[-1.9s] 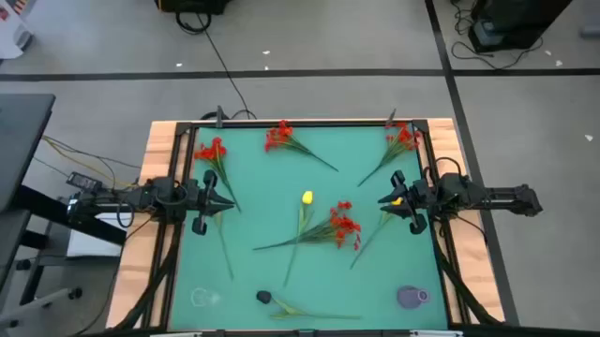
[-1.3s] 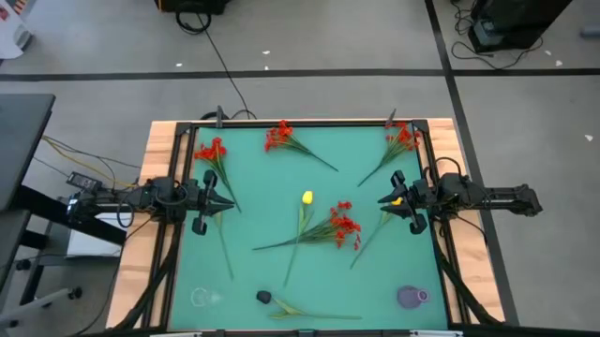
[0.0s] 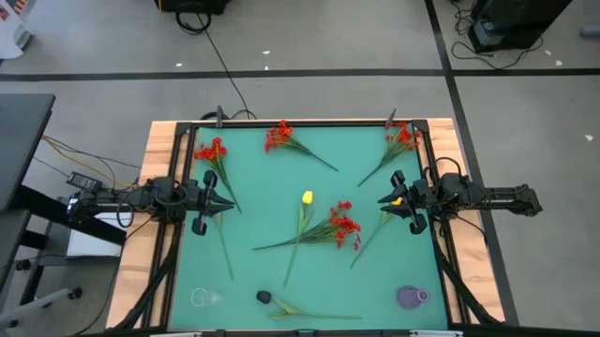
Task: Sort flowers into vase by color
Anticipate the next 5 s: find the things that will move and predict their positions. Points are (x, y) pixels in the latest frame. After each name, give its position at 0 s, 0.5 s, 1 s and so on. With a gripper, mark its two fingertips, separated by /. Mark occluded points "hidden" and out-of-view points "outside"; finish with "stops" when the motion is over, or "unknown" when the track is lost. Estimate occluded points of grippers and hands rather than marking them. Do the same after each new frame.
robot's left gripper: (234, 206)/(233, 208) (234, 206)/(233, 208) (233, 204)/(233, 207) (224, 189)/(224, 192) (210, 163)/(210, 165) (230, 167)/(230, 169) (241, 169)/(242, 171) (246, 177)/(247, 178) stops
robot's right gripper: (380, 208)/(378, 202) (380, 208)/(378, 202) (379, 194)/(379, 187) (400, 151)/(399, 148) (374, 166)/(373, 166) (367, 145)/(367, 142) (352, 142)/(354, 143) (368, 160)/(372, 161) (376, 158)/(389, 165) (380, 159)/(390, 163) (380, 161)/(382, 161)

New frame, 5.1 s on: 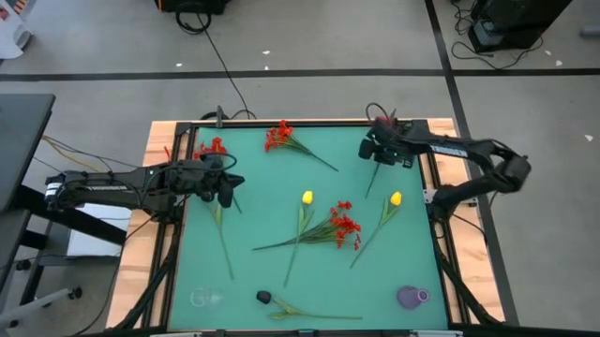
small red flower bunch: (381, 150) (361, 143) (365, 192) (416, 247) (458, 289) (454, 298) (442, 297) (431, 299) (422, 286) (420, 275) (422, 285)
robot's left gripper: (243, 179)/(244, 180) (250, 182)/(251, 183) (282, 199)/(283, 200) (286, 214)/(286, 215) (285, 216)/(286, 218) (286, 216)/(286, 217) (286, 216)/(286, 217) (286, 216)/(286, 217) (288, 210)/(288, 211) (293, 188)/(296, 198) (302, 182)/(304, 195)
robot's right gripper: (377, 159)/(378, 160) (359, 159)/(359, 159) (364, 215)/(364, 215) (409, 258)/(409, 258) (440, 294)/(439, 294) (434, 298)/(434, 298) (429, 297)/(427, 294) (433, 300)/(422, 289) (448, 293)/(433, 282) (451, 287)/(432, 273) (467, 295)/(446, 287)

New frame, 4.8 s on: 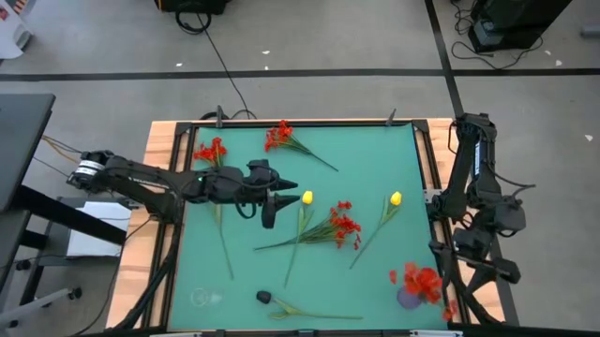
large red flower bunch: (321, 230) (321, 230) (321, 230) (321, 230) (321, 230) (321, 230) (324, 224) (326, 211) (325, 188) (333, 166) (341, 168)
yellow tulip: (299, 234) (299, 234) (299, 234) (299, 234) (299, 234) (299, 233) (299, 228) (292, 223) (281, 223) stops
robot's left gripper: (297, 185)/(299, 197) (324, 191)/(326, 206) (335, 210)/(337, 224) (320, 213)/(323, 225) (315, 223)/(316, 235) (313, 226)/(313, 236) (314, 225)/(314, 226) (325, 212)/(325, 213) (318, 196)/(318, 196) (330, 182)/(330, 182) (335, 185)/(335, 185)
robot's right gripper: (467, 297)/(446, 288) (484, 278)/(459, 272) (430, 211)/(418, 199) (409, 195)/(404, 185) (392, 200)/(391, 188) (372, 201)/(376, 188) (360, 189)/(364, 180) (352, 185)/(356, 179) (350, 187)/(352, 180) (340, 189)/(339, 177) (334, 184)/(332, 171)

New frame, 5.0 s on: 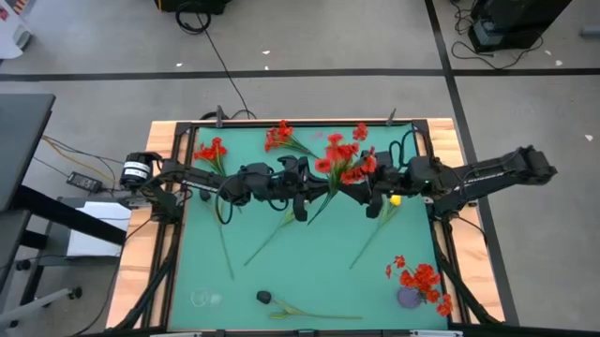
large red flower bunch: (341, 168) (343, 162) (345, 157) (347, 165) (351, 171) (360, 176) (397, 198) (412, 245) (428, 257) (444, 269) (456, 280)
robot's left gripper: (335, 185)/(335, 185) (330, 178)/(331, 189) (286, 169)/(287, 184) (249, 179)/(249, 191) stops
robot's right gripper: (334, 184)/(332, 171) (330, 174)/(330, 173) (338, 166)/(338, 165) (339, 190)/(340, 189) (339, 187)/(339, 186) (353, 184)/(353, 183) (390, 209)/(389, 208) (406, 256)/(405, 255) (413, 266)/(412, 265) (442, 274)/(441, 273) (452, 285)/(451, 284)

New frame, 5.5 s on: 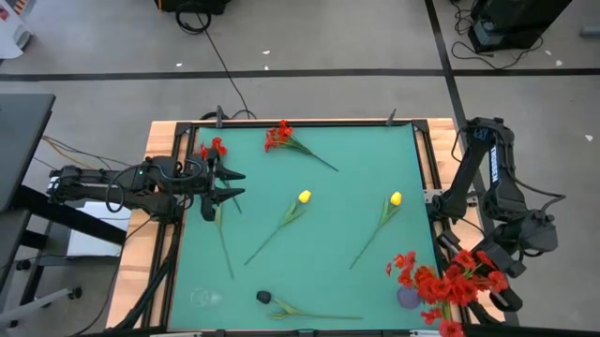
large red flower bunch: (456, 288) (452, 291) (445, 289) (428, 274) (417, 263) (415, 270) (417, 285) (429, 282) stops
robot's right gripper: (448, 296)/(446, 294) (443, 306)/(437, 299) (464, 311)/(445, 294) (452, 295)/(439, 281) (437, 276)/(427, 261) (431, 278)/(422, 263) (432, 281)/(432, 280) (449, 290)/(446, 287) (467, 289)/(451, 277) (479, 261)/(459, 249) (430, 188)/(423, 176)

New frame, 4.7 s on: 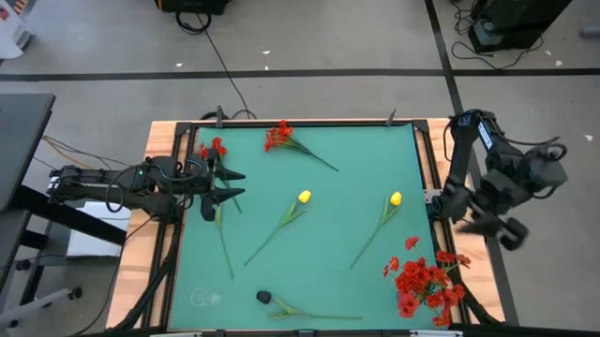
yellow tulip: (281, 224) (281, 224) (281, 224) (281, 224) (281, 224) (281, 224) (281, 224) (281, 224) (281, 222) (282, 209) (292, 168)
robot's left gripper: (245, 177)/(244, 190) (245, 177)/(244, 190) (245, 177)/(244, 190) (245, 177)/(244, 189) (246, 177)/(245, 189) (259, 186)/(261, 197) (274, 203)/(278, 212) (280, 215)/(283, 224) (280, 219)/(282, 226) (285, 210)/(285, 211) (288, 174)/(288, 174)
robot's right gripper: (455, 231)/(440, 217) (421, 174)/(417, 164) (371, 169)/(375, 164) (354, 191)/(363, 190) (370, 210)/(381, 209) (363, 212)/(374, 212) (356, 203)/(366, 203) (354, 205)/(364, 203) (355, 205)/(365, 203) (335, 197)/(339, 196) (313, 171)/(316, 165)

